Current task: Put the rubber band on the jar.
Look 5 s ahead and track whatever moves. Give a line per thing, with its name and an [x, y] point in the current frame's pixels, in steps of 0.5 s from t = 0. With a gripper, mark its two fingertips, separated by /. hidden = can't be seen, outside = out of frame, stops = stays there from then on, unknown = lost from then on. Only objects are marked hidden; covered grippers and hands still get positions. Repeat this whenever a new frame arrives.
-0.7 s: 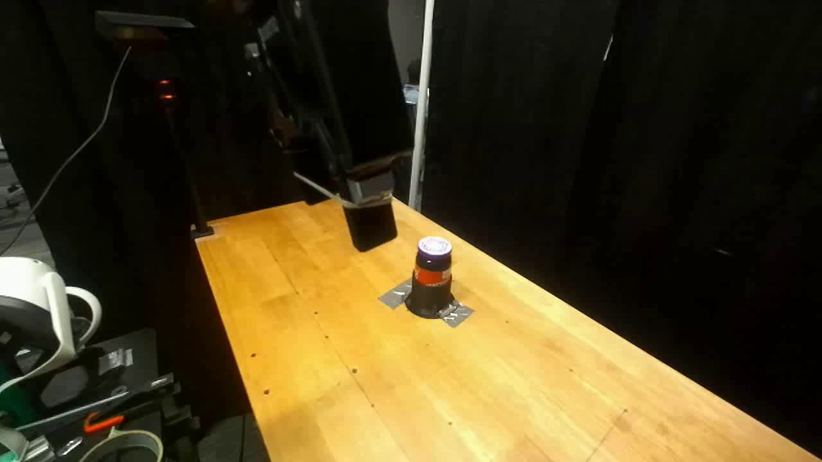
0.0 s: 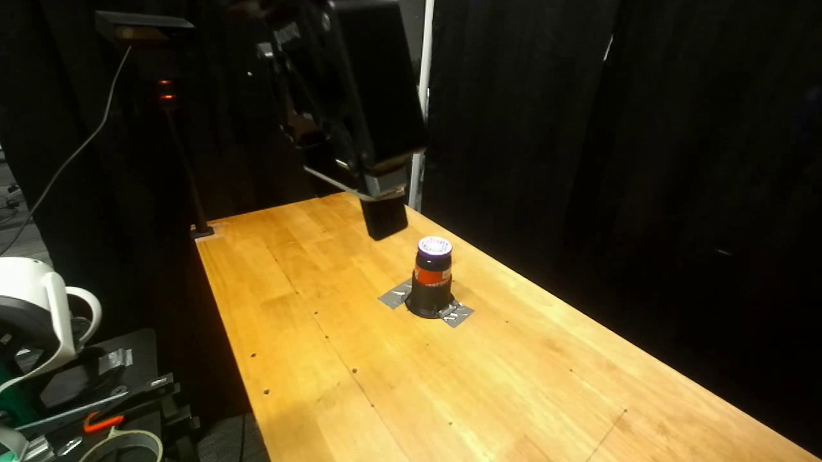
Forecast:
pale rubber band: [355, 184] [410, 193] [445, 207] [454, 230] [455, 229] [443, 234] [429, 247] [431, 256] [434, 264] [430, 268] [424, 267]
gripper: [391, 237]/[333, 199] [449, 236]/[394, 203] [467, 236]/[422, 210] [472, 259]/[431, 236] [474, 256]/[436, 235] [455, 256]/[420, 237] [446, 269]/[411, 255] [445, 281]/[408, 264] [451, 287]/[413, 268] [443, 286]/[414, 274] [414, 290]/[407, 287]

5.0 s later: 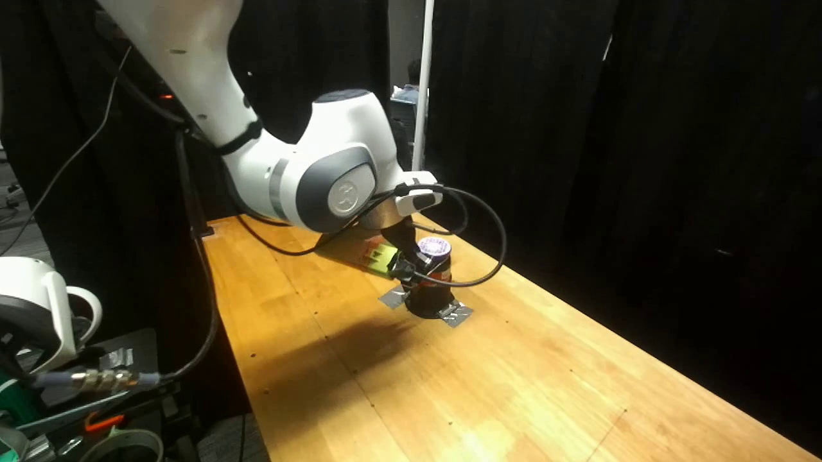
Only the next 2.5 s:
gripper: [414, 290]/[407, 287] [409, 290]/[402, 288] [376, 274]/[371, 273] [403, 239]/[399, 237] [410, 227]/[405, 226] [412, 282]/[388, 274]

